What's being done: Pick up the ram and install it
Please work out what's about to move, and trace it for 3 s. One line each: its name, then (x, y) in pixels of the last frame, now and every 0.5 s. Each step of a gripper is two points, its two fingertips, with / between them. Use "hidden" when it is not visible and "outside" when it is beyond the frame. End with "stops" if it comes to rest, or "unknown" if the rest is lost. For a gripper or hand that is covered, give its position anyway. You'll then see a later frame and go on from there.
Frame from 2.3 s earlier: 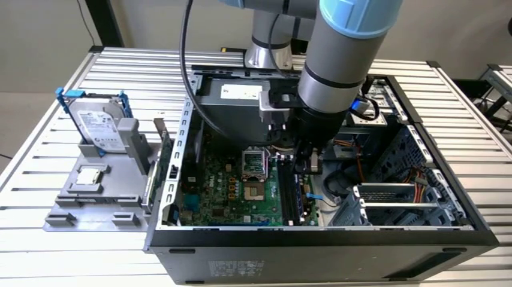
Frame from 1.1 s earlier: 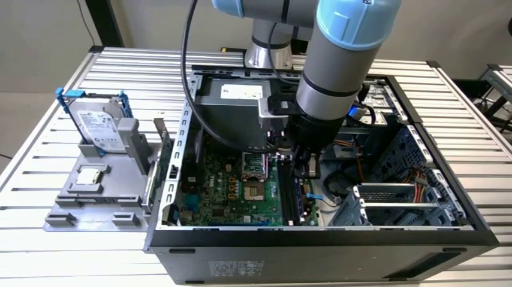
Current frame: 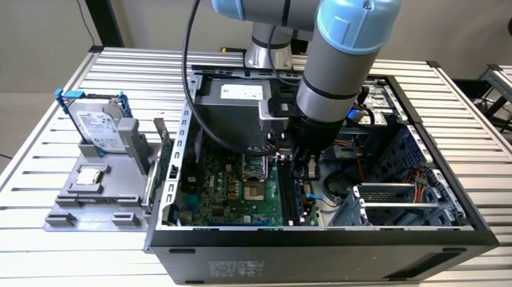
gripper: (294, 176)/(294, 176) (293, 178)/(293, 178) (293, 178)/(293, 178) (293, 178)/(293, 178) (295, 173)/(295, 173) (297, 166)/(297, 166) (298, 166)/(298, 166)

